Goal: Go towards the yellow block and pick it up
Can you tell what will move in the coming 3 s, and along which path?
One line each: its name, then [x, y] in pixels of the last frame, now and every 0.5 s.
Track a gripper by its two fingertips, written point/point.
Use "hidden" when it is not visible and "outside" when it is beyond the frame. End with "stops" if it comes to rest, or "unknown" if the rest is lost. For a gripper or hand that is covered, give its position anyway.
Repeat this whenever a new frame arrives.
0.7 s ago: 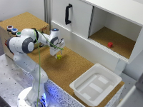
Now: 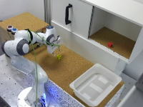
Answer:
gripper: [55, 53]/[60, 49] [56, 53]/[59, 48] [61, 54]/[59, 49] [63, 55]/[57, 52] [62, 56]/[56, 53] stops

